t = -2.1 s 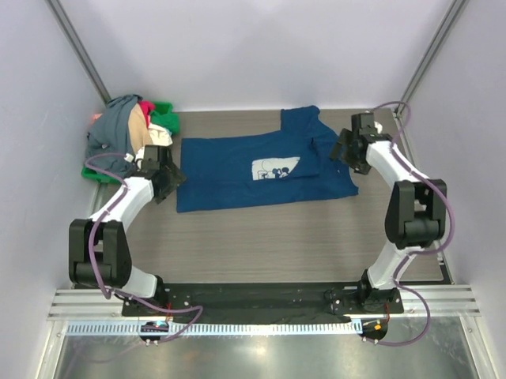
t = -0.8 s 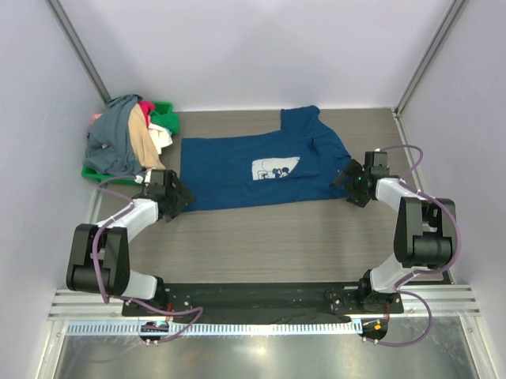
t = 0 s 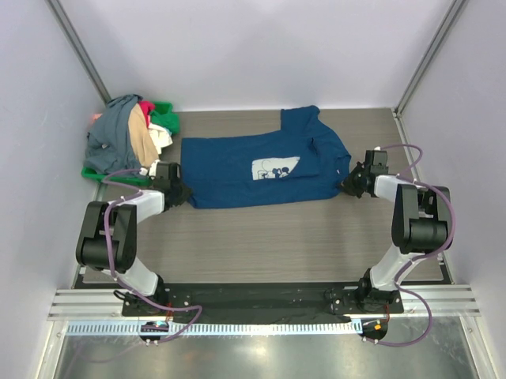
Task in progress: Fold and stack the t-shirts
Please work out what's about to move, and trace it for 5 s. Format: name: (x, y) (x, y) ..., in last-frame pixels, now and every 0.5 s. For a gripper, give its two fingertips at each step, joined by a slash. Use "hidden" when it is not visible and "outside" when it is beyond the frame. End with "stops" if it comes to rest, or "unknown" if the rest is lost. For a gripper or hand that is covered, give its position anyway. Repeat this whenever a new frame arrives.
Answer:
blue t-shirt with white print: (267, 167) (267, 167) (266, 167) (265, 169) (266, 178) (268, 188) (268, 195) (268, 199) stops
robot's left gripper: (189, 195)/(190, 194) (190, 193)/(190, 193) (188, 199)/(188, 199) (187, 202)/(187, 201) (185, 211)/(185, 211) (183, 222)/(183, 222) (179, 228)/(181, 227) (168, 228)/(179, 214) (160, 230)/(173, 218) stops
robot's right gripper: (338, 188)/(339, 188) (336, 185)/(337, 185) (339, 188)/(339, 188) (340, 189)/(340, 189) (342, 202)/(343, 202) (346, 214)/(346, 214) (348, 217)/(353, 224) (342, 187)/(356, 203) (322, 126)/(338, 135) (305, 123)/(322, 128) (309, 129)/(315, 131)

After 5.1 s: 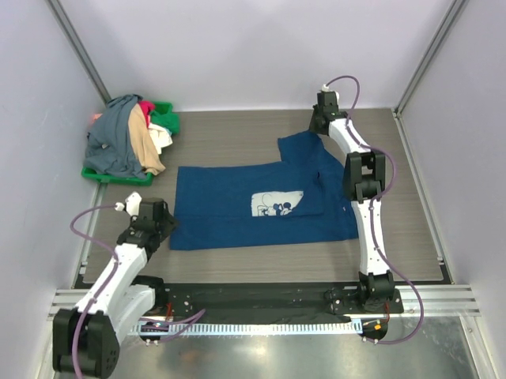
blue t-shirt with white print: (268, 200) (268, 200) (268, 200) (268, 200) (268, 200) (268, 200) (268, 202) (268, 205) (268, 208) (268, 210) (268, 212)
robot's left gripper: (161, 232)/(172, 221) (168, 182)/(179, 172) (178, 164)/(188, 156) (177, 169)/(187, 162) (181, 168)/(182, 166) (182, 168)/(183, 168) (181, 176)/(181, 176) (179, 184)/(179, 183) (176, 184)/(177, 184) stops
robot's right gripper: (310, 130)/(314, 131) (309, 135)/(309, 135) (304, 136)/(304, 137) (304, 137)/(304, 137) (305, 137)/(305, 137) (306, 142)/(306, 142) (313, 151)/(313, 151) (319, 162)/(319, 162) (325, 168)/(325, 168) (331, 169)/(332, 169) (340, 188)/(340, 188)

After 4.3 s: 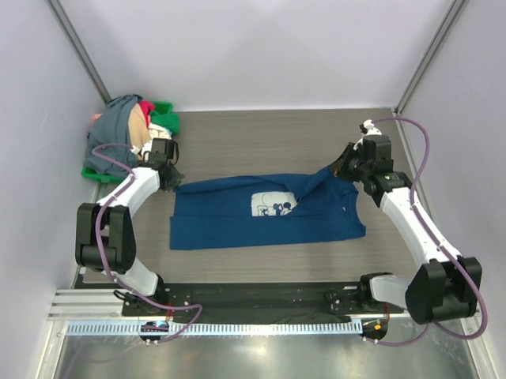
blue t-shirt with white print: (268, 209) (268, 211) (267, 213) (267, 215) (267, 215) (265, 213) (260, 206) (268, 200) (273, 197) (264, 200) (257, 200)
robot's left gripper: (174, 184)/(175, 184) (173, 184)/(173, 184) (172, 184)/(173, 184) (148, 191)/(161, 178) (176, 186)/(190, 178) (196, 200)/(210, 195) (206, 204)/(219, 199) (246, 225)/(258, 220) (270, 238)/(281, 233) (256, 253)/(271, 248) (226, 261)/(242, 256)
robot's right gripper: (330, 168)/(330, 168) (336, 185)/(336, 185) (345, 197)/(345, 197) (342, 205)/(354, 215) (328, 204)/(343, 216) (306, 206)/(322, 216) (293, 179)/(307, 189) (272, 148)/(285, 156) (254, 143)/(268, 147) (250, 140)/(265, 144) (257, 137)/(273, 143)

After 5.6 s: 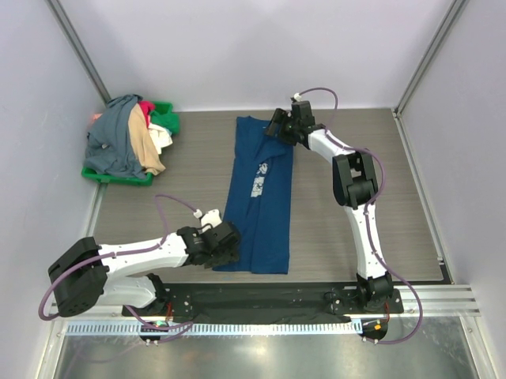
blue t-shirt with white print: (259, 196) (254, 194) (253, 195) (253, 195) (253, 195) (253, 195) (253, 195) (255, 197) (255, 191) (253, 177) (252, 168)
robot's left gripper: (219, 261)/(236, 256) (220, 261)/(237, 257) (227, 234)/(250, 230) (199, 227)/(222, 220) (201, 249)/(221, 241) (211, 266)/(229, 258) (221, 269)/(231, 263) (225, 268)/(225, 267) (236, 246)/(236, 246) (219, 212)/(219, 212) (221, 178)/(221, 177)
robot's right gripper: (265, 134)/(280, 140) (248, 137)/(264, 139) (245, 139)/(263, 139) (274, 163)/(297, 166) (281, 239)/(299, 242) (284, 264)/(289, 265) (285, 264)/(287, 264) (288, 265)/(289, 265) (288, 245)/(289, 245) (286, 206)/(287, 206) (285, 174)/(286, 174)

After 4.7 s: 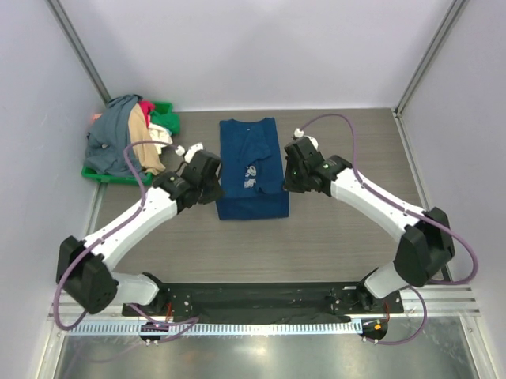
blue t-shirt with white print: (252, 170) (252, 167) (252, 166) (252, 166) (252, 166) (252, 166) (254, 170) (260, 196) (262, 202) (263, 199) (263, 197)
robot's left gripper: (219, 193)/(219, 193) (224, 170)/(224, 170) (222, 153)/(228, 150) (204, 167)/(217, 159) (211, 215)/(225, 207) (221, 211)/(227, 207) (228, 212)/(229, 212) (231, 236)/(232, 236) (233, 240)/(233, 240) (222, 202)/(223, 202) (223, 185)/(224, 185)
robot's right gripper: (285, 187)/(286, 187) (284, 167)/(285, 167) (273, 144)/(290, 149) (288, 161)/(308, 167) (282, 202)/(298, 207) (284, 203)/(288, 204) (288, 208)/(288, 208) (302, 220)/(302, 220) (310, 227)/(311, 227) (303, 191)/(303, 191) (300, 176)/(300, 176)

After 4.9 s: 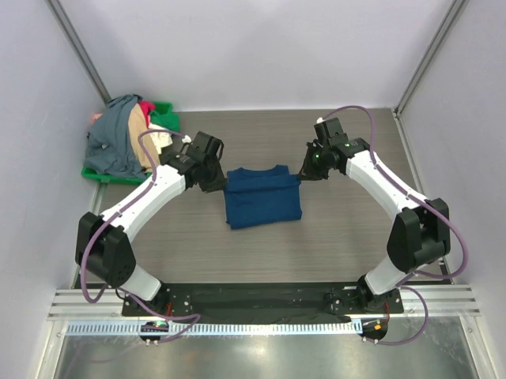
blue t-shirt with white print: (263, 197) (262, 193) (261, 187) (259, 186) (259, 186) (260, 186) (314, 163) (356, 144) (367, 135) stops
robot's left gripper: (223, 187)/(224, 186) (223, 172)/(223, 172) (224, 164)/(225, 164) (207, 156)/(226, 145) (195, 185)/(216, 174) (168, 198)/(191, 189) (160, 213)/(184, 205) stops
robot's right gripper: (300, 177)/(300, 178) (298, 166)/(298, 166) (296, 159)/(296, 159) (295, 149)/(314, 158) (280, 169)/(296, 175) (279, 176)/(281, 176) (335, 154)/(337, 154) (377, 132)/(379, 132) (384, 120)/(386, 120) (385, 115)/(409, 120) (352, 100)/(376, 113)

